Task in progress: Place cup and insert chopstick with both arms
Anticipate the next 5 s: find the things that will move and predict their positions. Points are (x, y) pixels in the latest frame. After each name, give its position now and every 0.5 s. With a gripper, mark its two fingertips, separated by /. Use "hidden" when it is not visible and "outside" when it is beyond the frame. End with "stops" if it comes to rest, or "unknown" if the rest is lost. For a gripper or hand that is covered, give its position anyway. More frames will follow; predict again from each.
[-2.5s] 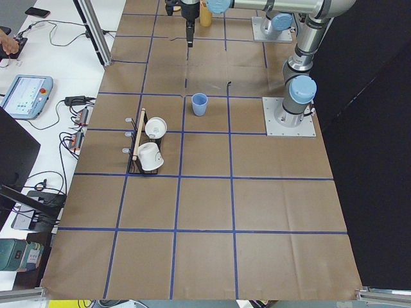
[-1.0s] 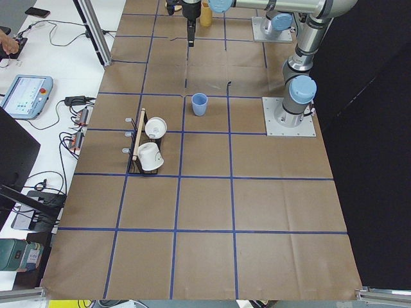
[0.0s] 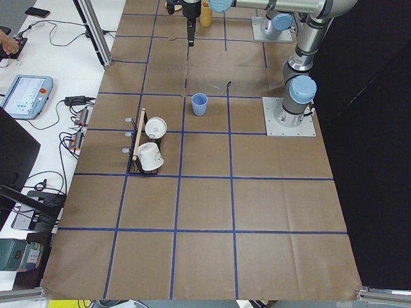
robot's left gripper: (191, 47)/(192, 34) (192, 47)/(193, 34) (192, 47)/(192, 35) (191, 53)/(192, 40) (193, 75)/(194, 61) (196, 89)/(197, 75) (199, 93)/(200, 79) (203, 100)/(203, 86) (202, 109)/(202, 95) (202, 115)/(202, 101) (202, 116)/(202, 105)

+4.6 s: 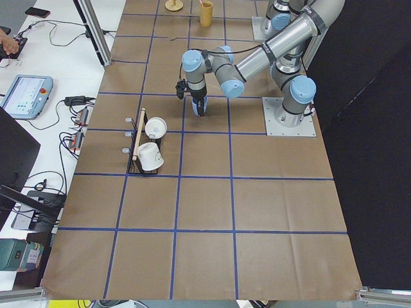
light blue cup: (200, 105) (197, 101) (195, 98) (193, 92) (185, 72) (186, 64) (187, 58) stops
robot's left gripper: (202, 116)/(202, 102) (202, 115)/(202, 106) (201, 111)/(201, 109) (193, 96)/(193, 95) (188, 76)/(187, 75) (188, 61)/(188, 61) (190, 61)/(189, 60) (187, 57)/(184, 48) (184, 46)/(182, 34) (185, 38)/(185, 25) (193, 42)/(193, 29)

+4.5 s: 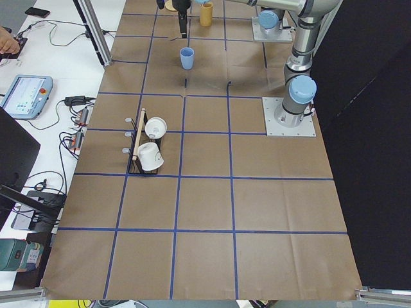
pink chopstick: hidden hidden hidden hidden hidden hidden hidden hidden (182, 26) (181, 30) (181, 37)
robot's left gripper: (185, 38)/(185, 25) (193, 42)/(193, 29) (199, 47)/(199, 33) (196, 46)/(196, 33) stops
robot's right gripper: outside outside outside outside outside outside outside outside (180, 0)/outside (179, 18)/(180, 18) (180, 22)/(180, 21)

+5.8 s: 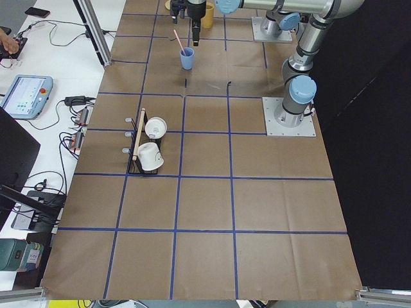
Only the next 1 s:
robot's right gripper: (176, 24)/(182, 20) (176, 8)/(183, 3) outside

